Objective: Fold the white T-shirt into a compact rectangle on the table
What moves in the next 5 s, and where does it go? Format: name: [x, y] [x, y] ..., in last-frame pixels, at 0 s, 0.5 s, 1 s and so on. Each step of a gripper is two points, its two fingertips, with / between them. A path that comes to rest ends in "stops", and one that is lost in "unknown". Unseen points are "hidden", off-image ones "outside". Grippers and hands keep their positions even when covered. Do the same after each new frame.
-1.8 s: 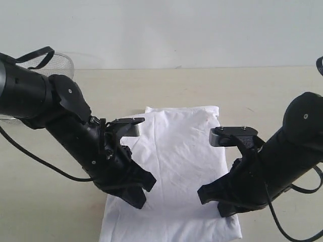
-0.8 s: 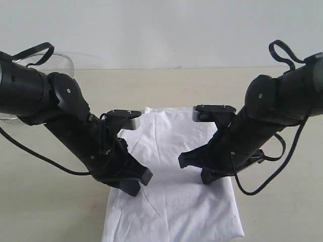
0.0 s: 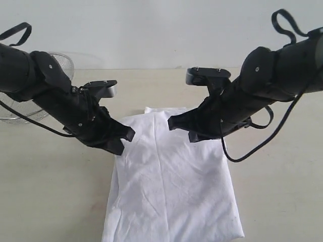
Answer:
robot's left gripper: [121, 152]/[123, 153] [119, 151]/[120, 151] [130, 129]/[132, 129] [134, 125]/[135, 125] [114, 88]/[116, 88] [107, 105]/[109, 105] [128, 136]/[129, 136] [135, 150]/[137, 150] [135, 161]/[137, 161] [134, 164]/[135, 164] [132, 165]/[134, 165]
robot's right gripper: [190, 140]/[190, 140] [188, 144]/[188, 144] [186, 130]/[186, 130] [186, 133]/[186, 133] [192, 136]/[192, 136] [223, 152]/[223, 152] [253, 142]/[253, 142] [230, 157]/[248, 170] [220, 167]/[238, 180] [211, 178]/[231, 190] [201, 176]/[218, 191]

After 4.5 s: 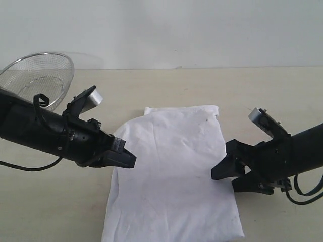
white T-shirt: [172, 177] [169, 177] [166, 177] [166, 177] [165, 176] [167, 172] [168, 167] [179, 156] [208, 133] [214, 121] [232, 115]
robot's left gripper: [134, 164]/[135, 164] [132, 165]/[134, 165] [159, 161]/[161, 161] [158, 181]/[160, 181] [158, 180]/[159, 181] [159, 181]/[161, 181] [156, 146]/[157, 146] [132, 85]/[133, 85] [108, 38]/[110, 38] [95, 35]/[96, 35] [95, 36]/[96, 36]
robot's right gripper: [212, 178]/[232, 189] [201, 176]/[218, 191] [201, 176]/[218, 191] [201, 175]/[218, 190] [189, 176]/[207, 191] [202, 185]/[204, 186] [202, 170]/[204, 171] [205, 163]/[207, 164] [238, 135]/[239, 136] [241, 128]/[242, 129] [274, 119]/[275, 120]

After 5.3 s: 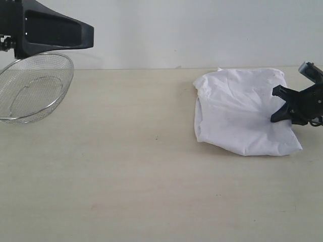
robot's left gripper: [94, 34]/[95, 34] [93, 33]/[95, 33] [93, 33]/[95, 33] [92, 33]/[94, 33] [91, 33]/[93, 33] [91, 33]/[93, 33] [99, 41]/[101, 41] [100, 42]/[101, 42] [100, 42]/[101, 42] outside outside
robot's right gripper: [273, 122]/[274, 123] [272, 122]/[274, 123] [266, 121]/[267, 122] [258, 117]/[271, 125] [258, 109]/[279, 121] [301, 114]/[310, 120] [277, 102]/[277, 102] [280, 146]/[280, 146] [279, 164]/[279, 164] stops

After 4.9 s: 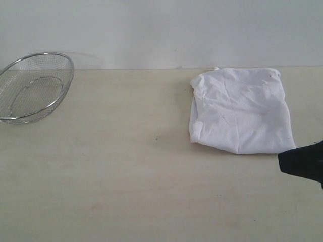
robot's right gripper: [280, 162]/[280, 162] [280, 162]/[280, 162] [280, 162]/[280, 162] [280, 162]/[280, 162] [280, 162]/[280, 162] outside outside outside outside outside outside

